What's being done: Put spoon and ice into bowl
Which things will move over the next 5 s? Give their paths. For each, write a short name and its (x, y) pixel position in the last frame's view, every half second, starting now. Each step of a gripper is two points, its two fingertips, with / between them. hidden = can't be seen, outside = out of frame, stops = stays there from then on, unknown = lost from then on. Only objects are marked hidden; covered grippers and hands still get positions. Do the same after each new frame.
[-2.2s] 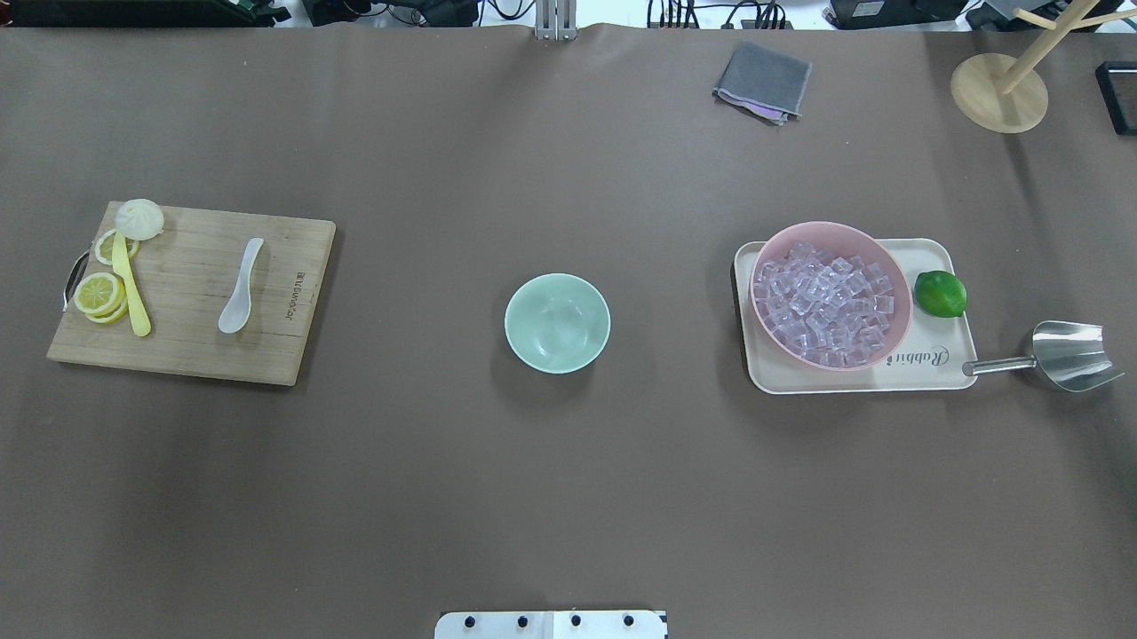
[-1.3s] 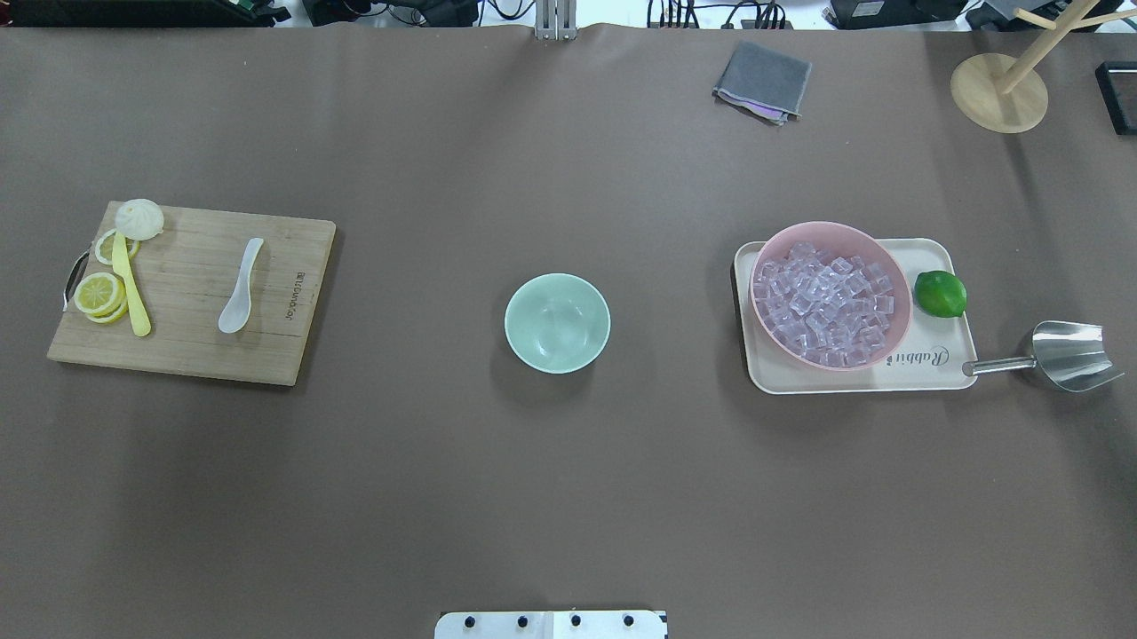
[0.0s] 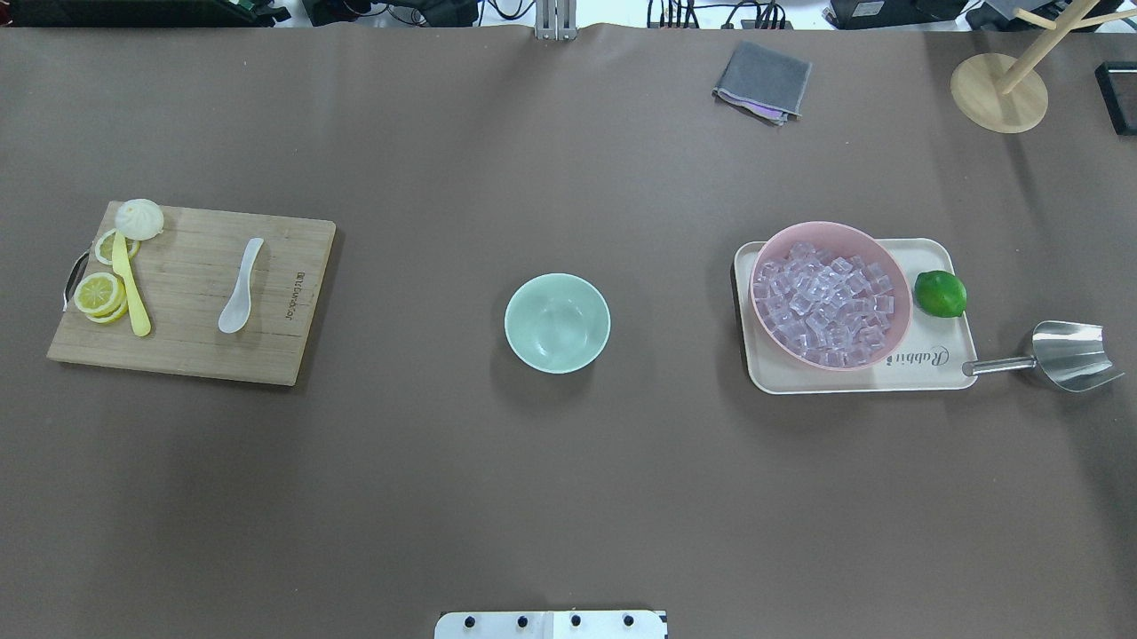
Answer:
clear ice cube: (810, 288) (810, 288) (810, 288) (810, 288) (810, 288) (810, 288) (810, 287) (810, 284) (808, 273) (723, 263) (599, 284)
robot's left gripper: outside outside outside outside outside outside outside outside outside outside (56, 226)/(122, 230)
robot's right gripper: outside outside (1022, 251)/(1078, 240) (880, 267)/(941, 267) (812, 287)/(871, 297) (800, 289)/(848, 302) (806, 294)/(837, 302) (808, 291)/(829, 296) (809, 283)/(826, 287) (732, 269)/(751, 275) (599, 302)/(617, 308)

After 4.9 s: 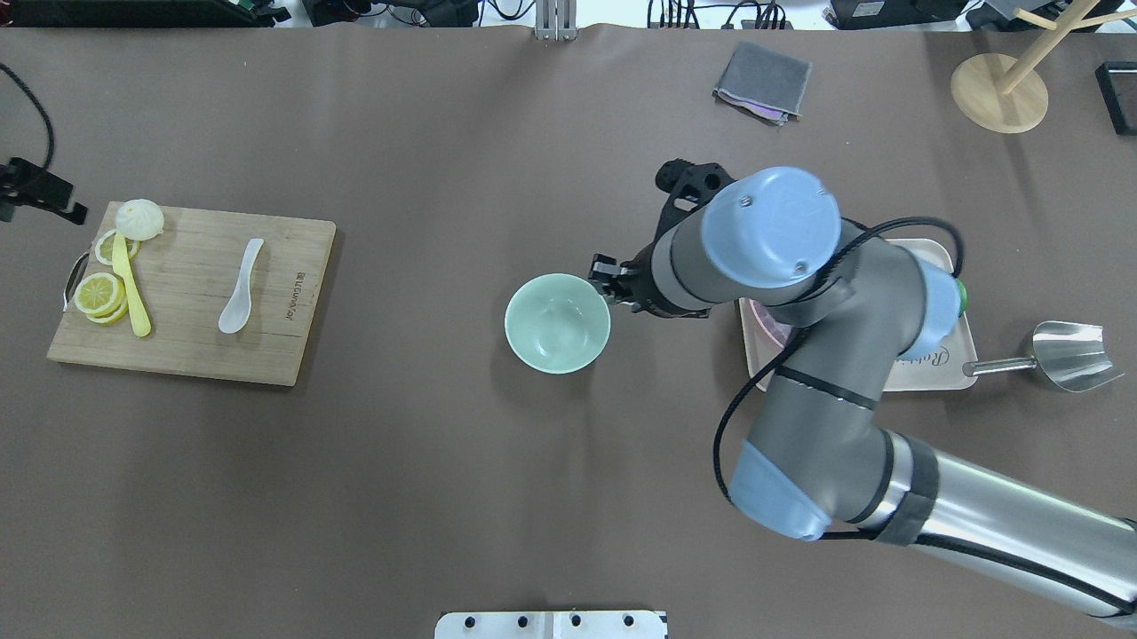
white ceramic spoon: (240, 289) (240, 289) (240, 289) (240, 289) (240, 289) (330, 270) (463, 280) (525, 300) (550, 319) stops
clear ice cube: (599, 284) hidden hidden (551, 327) stops
robot's left gripper: (16, 218)/(82, 222) (144, 243)/(207, 251) (181, 267)/(240, 277) (216, 288)/(263, 295) (247, 288)/(262, 290) (331, 261)/(347, 261) (486, 277)/(503, 274) (522, 290)/(553, 285) (424, 244)/(485, 240) (250, 196)/(309, 200) outside/(26, 163)
robot's right gripper: (623, 296)/(641, 302) (555, 317)/(573, 322) (546, 313)/(577, 323) (561, 287)/(628, 306) (578, 290)/(645, 309) (650, 295)/(719, 313) (788, 269)/(859, 280) (872, 255)/(946, 260) (895, 249)/(970, 252) (1004, 220)/(1079, 217) outside

